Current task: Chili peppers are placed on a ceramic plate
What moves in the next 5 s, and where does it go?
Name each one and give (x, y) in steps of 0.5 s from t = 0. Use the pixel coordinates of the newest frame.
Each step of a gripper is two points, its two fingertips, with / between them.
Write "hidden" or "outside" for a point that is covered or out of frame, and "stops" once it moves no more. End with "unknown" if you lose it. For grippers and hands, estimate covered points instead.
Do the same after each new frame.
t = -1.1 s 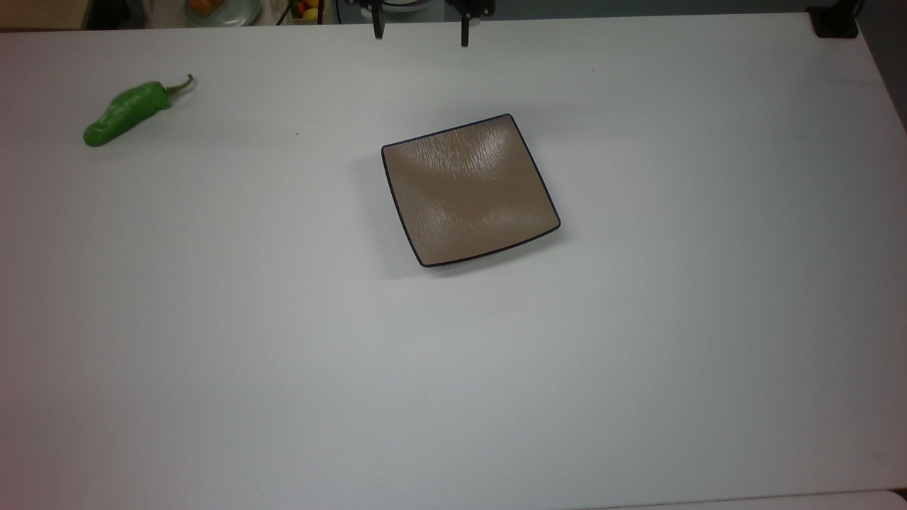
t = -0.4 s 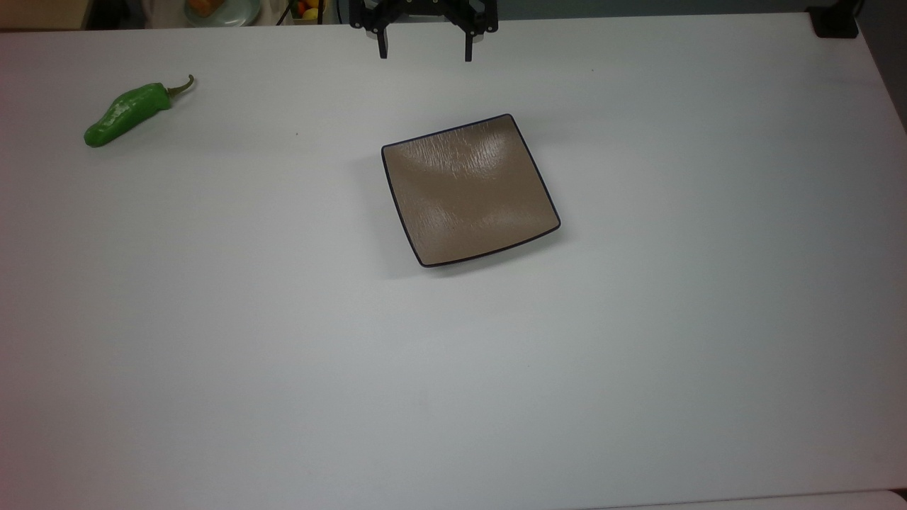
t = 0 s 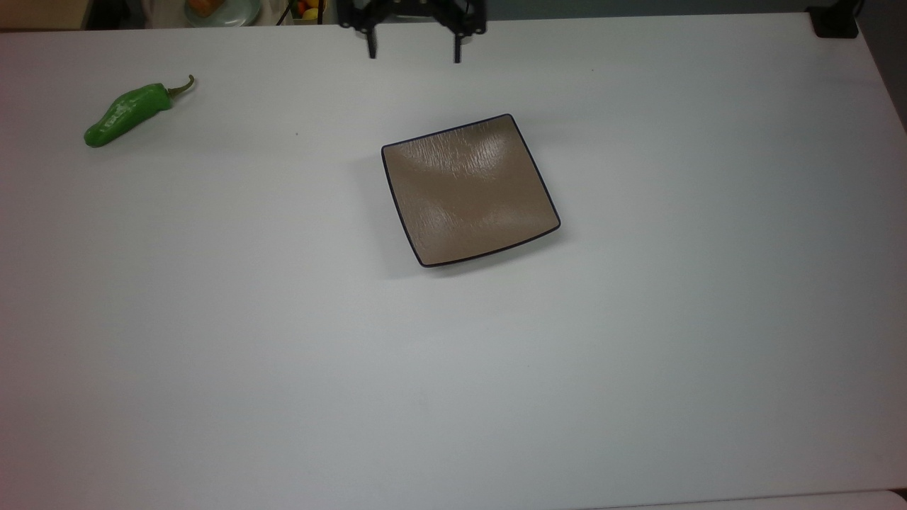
green chili pepper: (130, 111) (130, 111) (130, 111) (130, 111) (130, 111) (130, 111) (130, 111) (130, 110) (139, 104) (164, 78) (229, 57)
gripper: (376, 53)/(452, 58) (276, 52)/(351, 62) (162, 62)/(232, 73) (111, 80)/(175, 93) (95, 91)/(151, 109) (103, 97)/(155, 117) (104, 105)/(155, 125) (112, 113)/(150, 127) (123, 115)/(147, 123) (148, 88)/(174, 92) (215, 68)/(245, 71)

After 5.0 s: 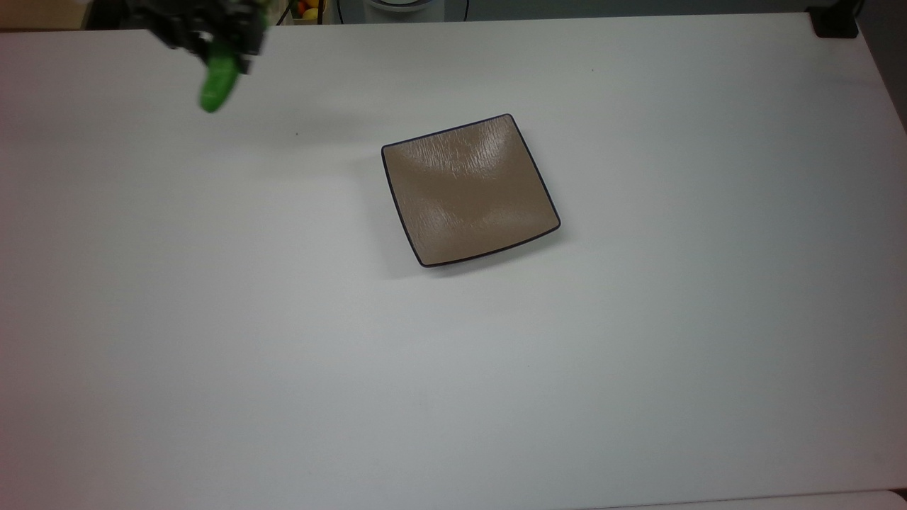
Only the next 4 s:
green chili pepper: (230, 57) (366, 81) (448, 145) (468, 195) (470, 201) stops
gripper: (217, 69)/(247, 71) (361, 90)/(392, 94) (433, 165)/(461, 170) (453, 204)/(478, 210) (443, 203)/(484, 213) (433, 156)/(498, 164) (413, 22)/(489, 31) (386, 4)/outside unknown

